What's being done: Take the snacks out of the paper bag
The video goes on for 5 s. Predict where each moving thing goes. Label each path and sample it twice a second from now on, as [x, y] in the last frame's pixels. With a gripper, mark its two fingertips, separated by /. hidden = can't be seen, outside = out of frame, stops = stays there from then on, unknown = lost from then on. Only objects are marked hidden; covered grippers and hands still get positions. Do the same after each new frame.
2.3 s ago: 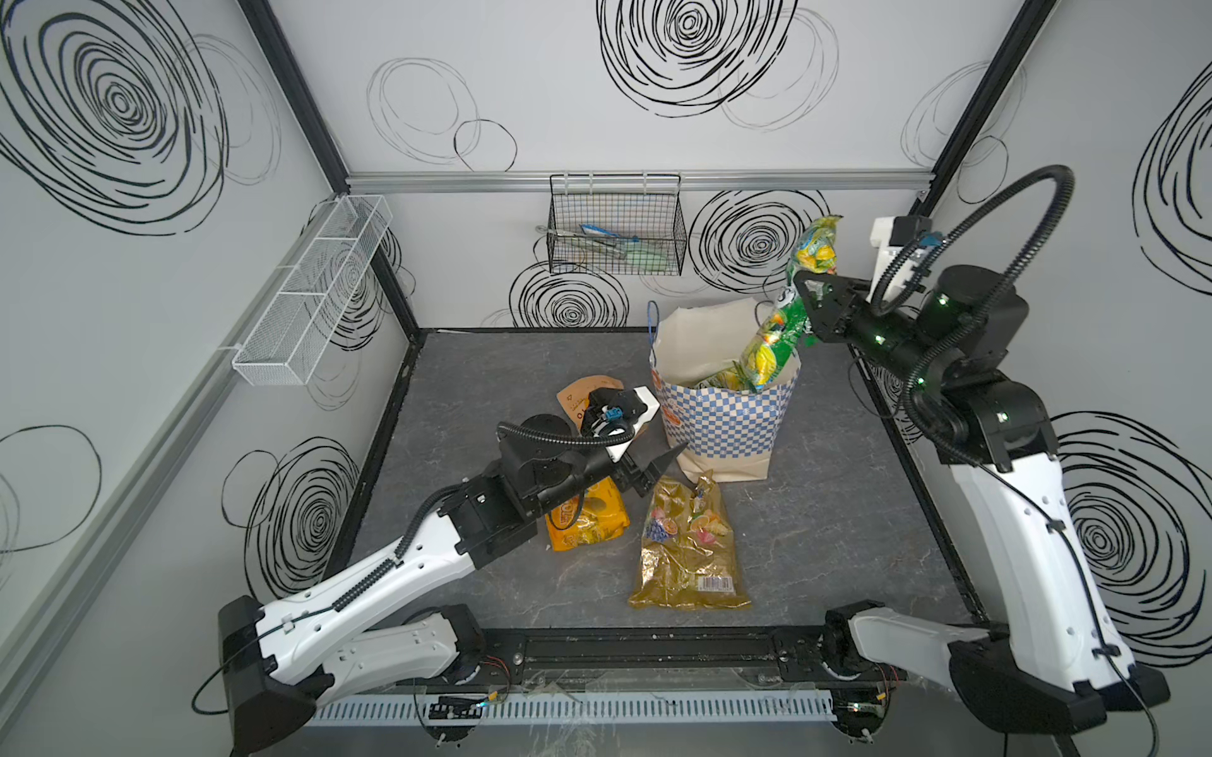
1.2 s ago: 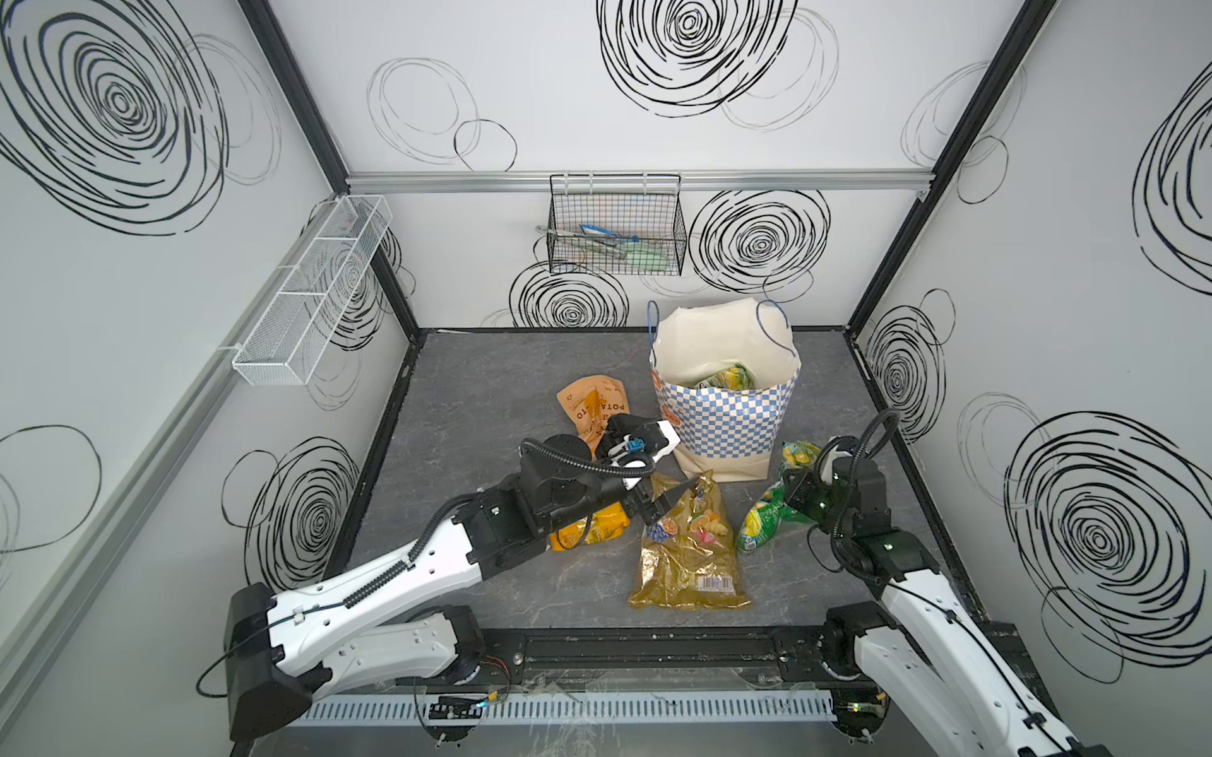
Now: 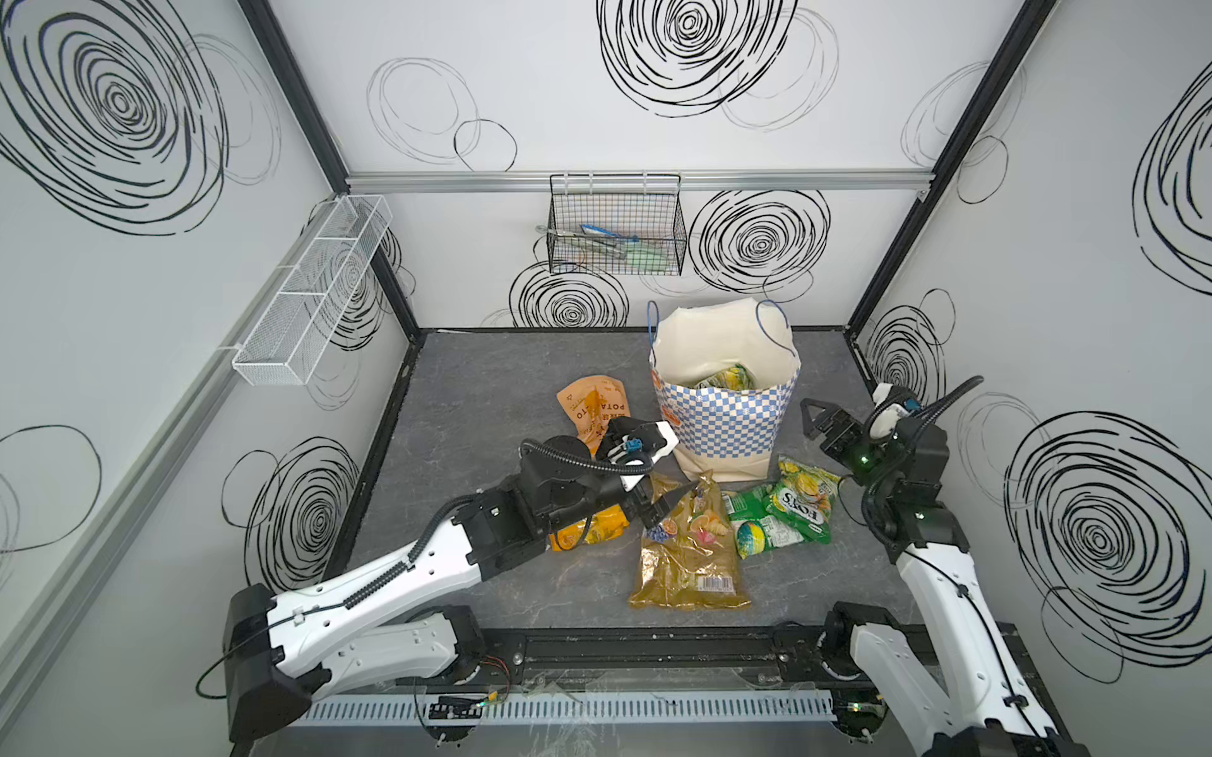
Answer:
left gripper: [701, 481]/[670, 443] [678, 438]/[645, 404] [659, 424]/[626, 391] stops
right gripper: [803, 428]/[805, 399] [718, 360]/[704, 323] [674, 348]/[665, 318] [675, 375]/[670, 348] [675, 395]/[670, 373] [682, 403]/[676, 380] [684, 404]/[679, 384] [684, 400]/[681, 384] [682, 384]/[683, 375] [691, 365]/[693, 356] [691, 347]/[693, 338]

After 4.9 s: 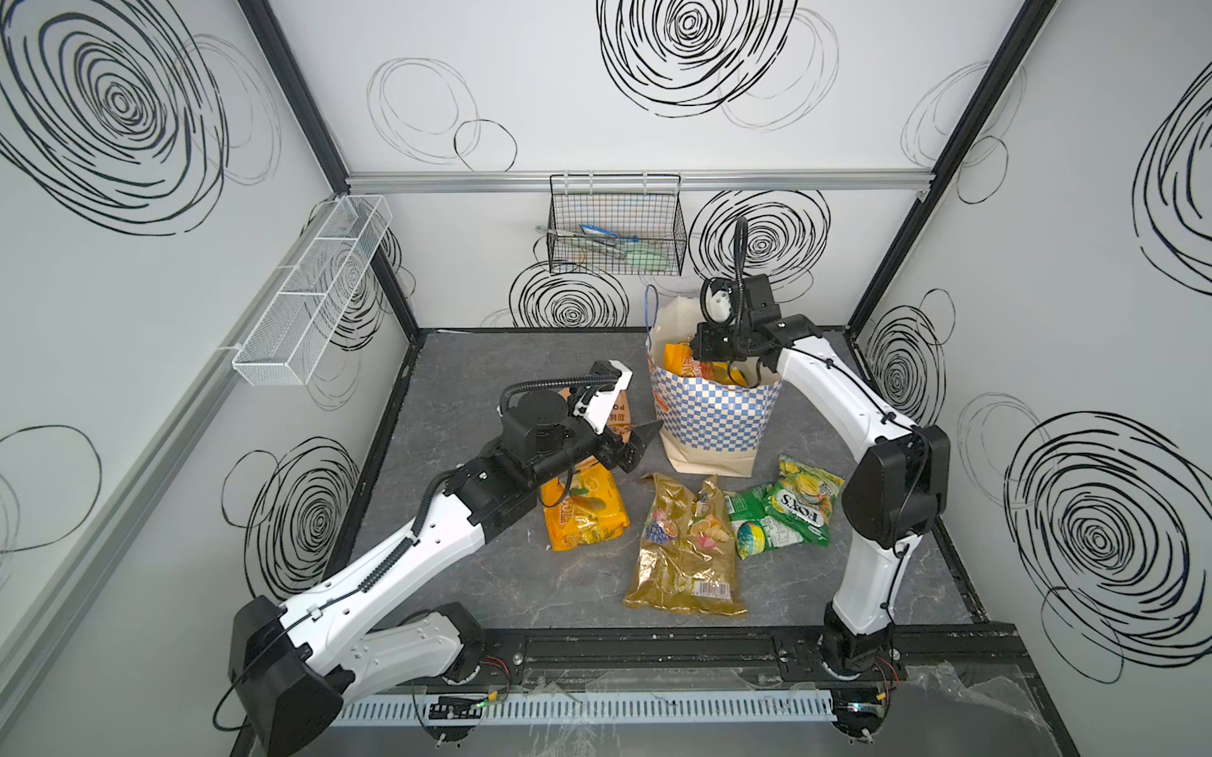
orange snack bag: [701, 369] [703, 352] [701, 335] [700, 311] [723, 311] [774, 358] [812, 418] [814, 442] [806, 437] [793, 435] [792, 435]
left gripper: [663, 422]/[625, 390] [663, 422]/[625, 390] [663, 422]/[625, 390] [664, 423]/[625, 391] [666, 435]/[624, 401] [674, 456]/[629, 419] stops
right gripper: [691, 350]/[693, 341] [693, 329]/[695, 320] [691, 308]/[693, 299] [691, 283]/[694, 272] [722, 280]/[727, 269] [782, 330]/[789, 318] [822, 401]/[829, 388] [824, 430]/[832, 416] [816, 422]/[823, 409] [799, 415]/[805, 404] [797, 406]/[796, 390]

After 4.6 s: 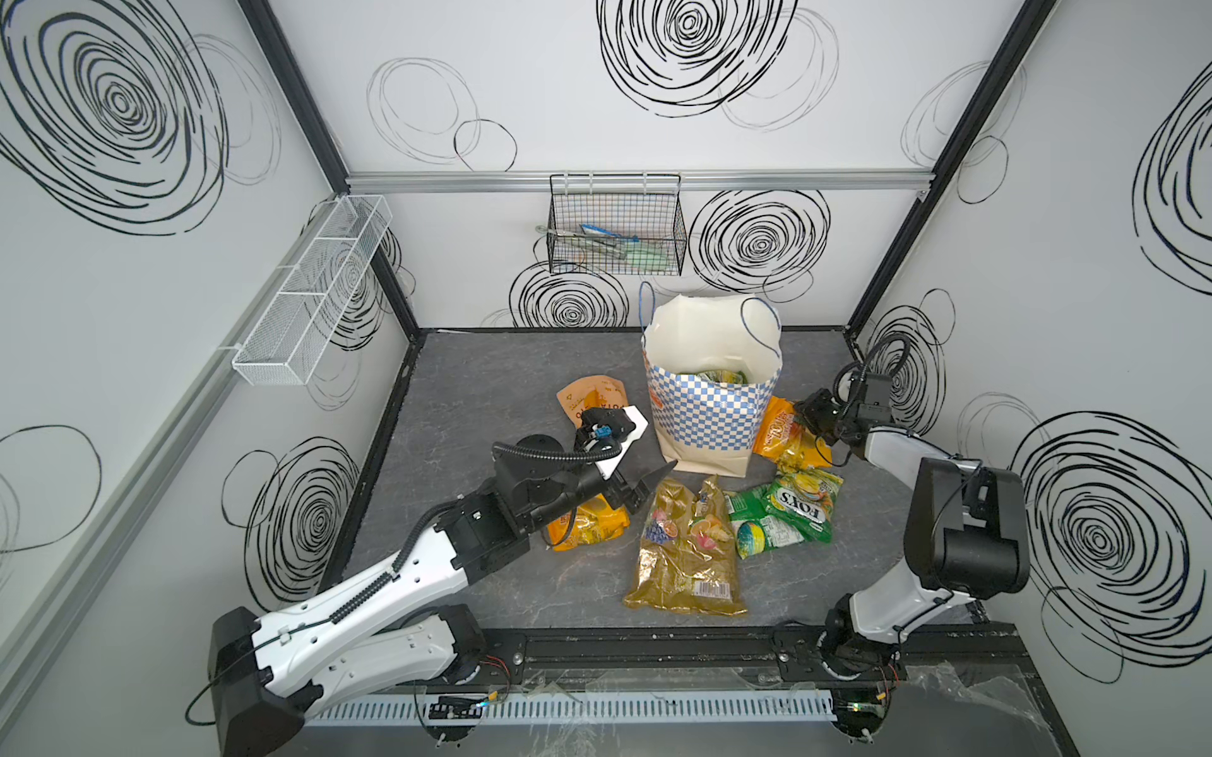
right gripper: [797, 414]/[803, 403] [797, 404]/[795, 388] [782, 361]/[775, 334] [685, 313]/[675, 277] [666, 367]/[660, 339] [691, 394]/[686, 371] [678, 403]/[674, 380] [682, 399]/[676, 377] [684, 402]/[679, 380] [695, 385]/[690, 363] [708, 376]/[703, 354]

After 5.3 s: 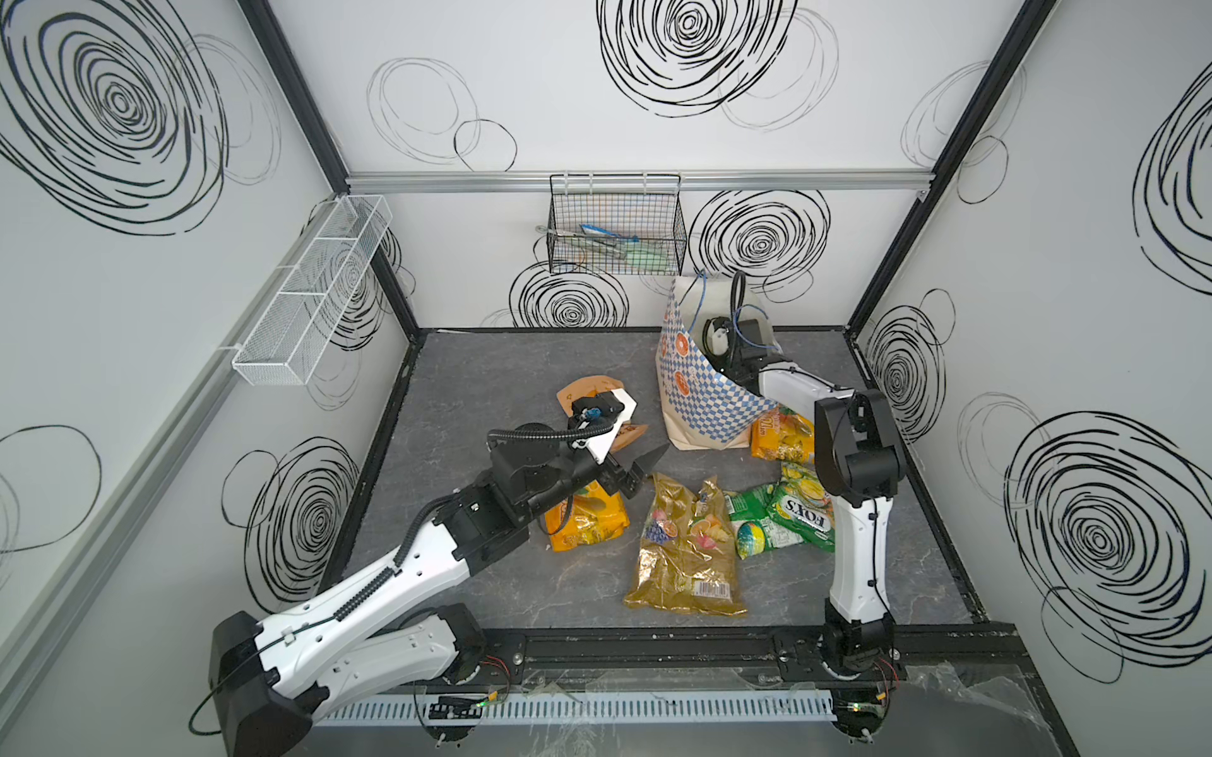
small green snack packet: hidden hidden hidden hidden hidden [686, 329] [698, 315] [729, 334] [773, 404] [758, 469] [740, 471]
left gripper: [669, 443]/[627, 411] [669, 443]/[627, 411] [669, 441]/[627, 409] [667, 437]/[621, 405] [667, 437]/[621, 405] [667, 437]/[621, 405] [667, 437]/[621, 405] [666, 437]/[620, 405] [663, 436]/[618, 405] [682, 460]/[645, 422] [721, 535]/[695, 486]
right gripper: [708, 373]/[705, 350] [686, 358]/[686, 341] [686, 363]/[684, 343] [682, 367]/[680, 352] [676, 356]/[678, 344] [680, 310]/[684, 301] [689, 293]/[693, 284] [721, 309]/[725, 299] [769, 383]/[774, 372] [754, 455]/[758, 444] [748, 462]/[752, 437]

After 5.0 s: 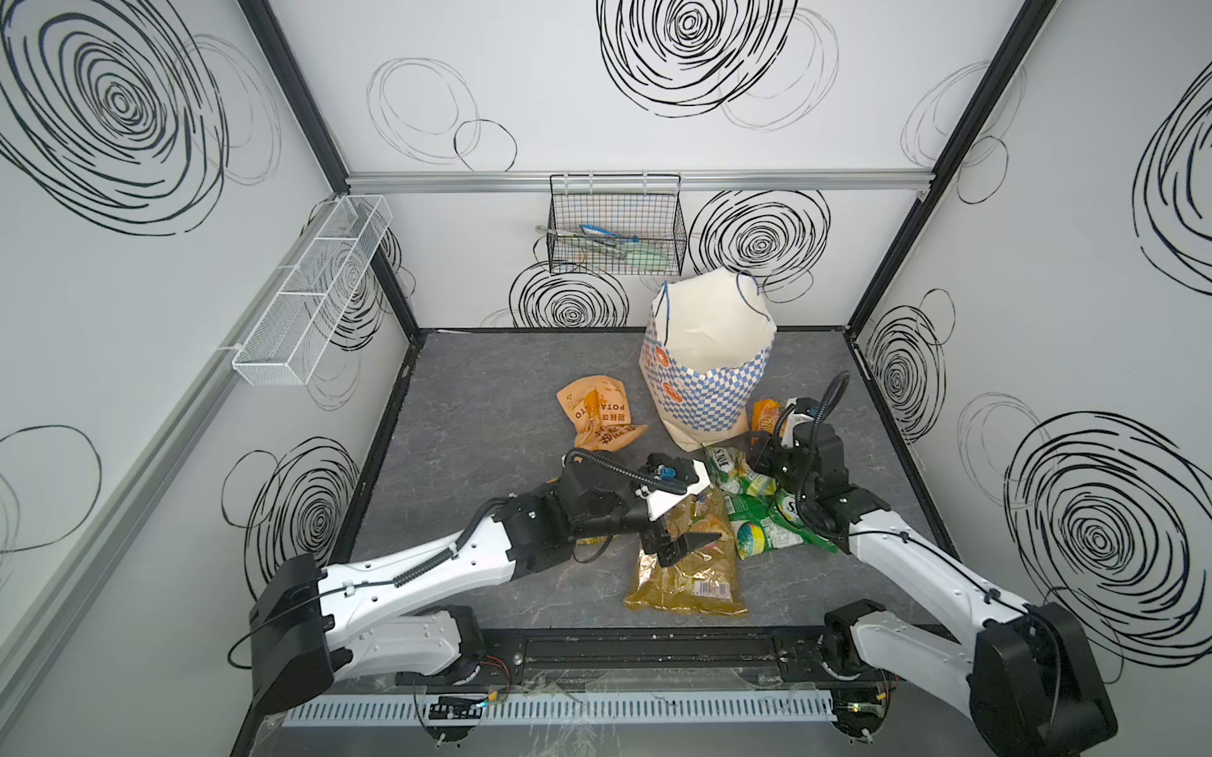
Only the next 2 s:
left gripper: [722, 536]/[695, 486] [553, 411]/[511, 409] [470, 420]/[426, 416] [505, 431]/[462, 429] [509, 428]/[464, 428]
right gripper: [748, 462]/[752, 437] [803, 439]/[822, 407] [776, 441]/[788, 409] [782, 458]/[789, 426] [780, 456]/[788, 426]

